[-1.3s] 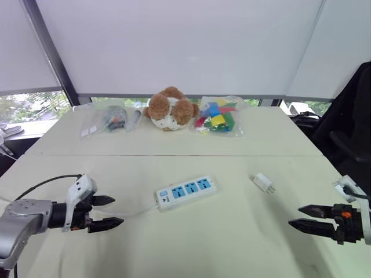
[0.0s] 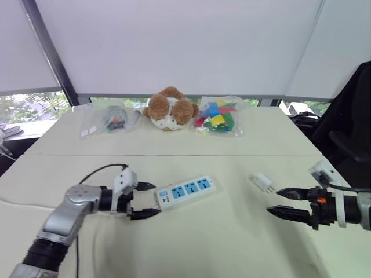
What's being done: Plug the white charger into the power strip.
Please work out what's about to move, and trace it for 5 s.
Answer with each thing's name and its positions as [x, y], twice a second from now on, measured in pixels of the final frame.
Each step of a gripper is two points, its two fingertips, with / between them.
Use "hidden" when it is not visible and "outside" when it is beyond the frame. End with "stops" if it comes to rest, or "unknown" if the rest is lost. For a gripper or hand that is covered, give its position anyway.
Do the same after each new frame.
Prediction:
white and blue power strip: [186, 193] [188, 195] [193, 198] [198, 202] [203, 204] [205, 204] [205, 204] [200, 208] [195, 211] [192, 213] [192, 214]
white charger: [263, 182] [264, 183] [266, 183] [269, 184] [272, 186] [272, 186] [271, 183] [246, 186] [222, 190] [211, 196] [212, 202]
left gripper: [156, 186]/[162, 211] [165, 190]/[169, 214] [171, 190]/[174, 214] [177, 191]/[180, 214] [180, 193]/[184, 217] [182, 195]/[186, 218] [183, 195]/[187, 218] [178, 196]/[180, 220] [174, 198]/[174, 222] [172, 199]/[171, 223] [172, 200]/[170, 224]
right gripper: [275, 192]/[266, 209] [275, 184]/[264, 200] [278, 174]/[266, 188] [276, 165]/[264, 176] [271, 176]/[265, 185] [260, 181]/[259, 186] [260, 178]/[259, 184] [239, 180]/[236, 187] [217, 181]/[213, 190] [207, 187]/[203, 197] [208, 192]/[203, 202]

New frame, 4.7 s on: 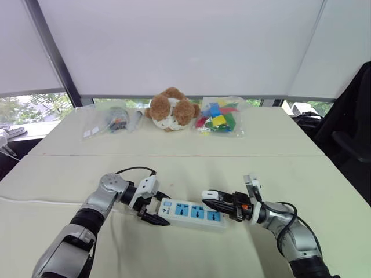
white and blue power strip: [192, 214] [192, 215] [190, 216] [190, 220] [187, 223] [189, 223] [191, 221] [191, 219] [193, 219] [195, 219] [197, 217]
white charger: [210, 200] [213, 203] [212, 204] [210, 210] [208, 213] [210, 213] [213, 213] [215, 212] [216, 211] [217, 211] [219, 208]
left gripper: [172, 200]/[170, 224] [172, 200]/[170, 225] [170, 202]/[169, 227] [170, 206]/[169, 231] [167, 210]/[167, 235] [169, 209]/[167, 234] [172, 206]/[170, 231] [172, 204]/[171, 229] [174, 204]/[172, 229] [175, 204]/[174, 229] [178, 203]/[177, 228]
right gripper: [206, 191]/[202, 200] [209, 193]/[205, 203] [209, 195]/[204, 204] [206, 201]/[203, 212] [203, 205]/[200, 216] [205, 204]/[202, 215] [207, 204]/[203, 221] [205, 204]/[202, 227] [206, 202]/[204, 220] [207, 200]/[206, 213] [212, 196]/[210, 211]

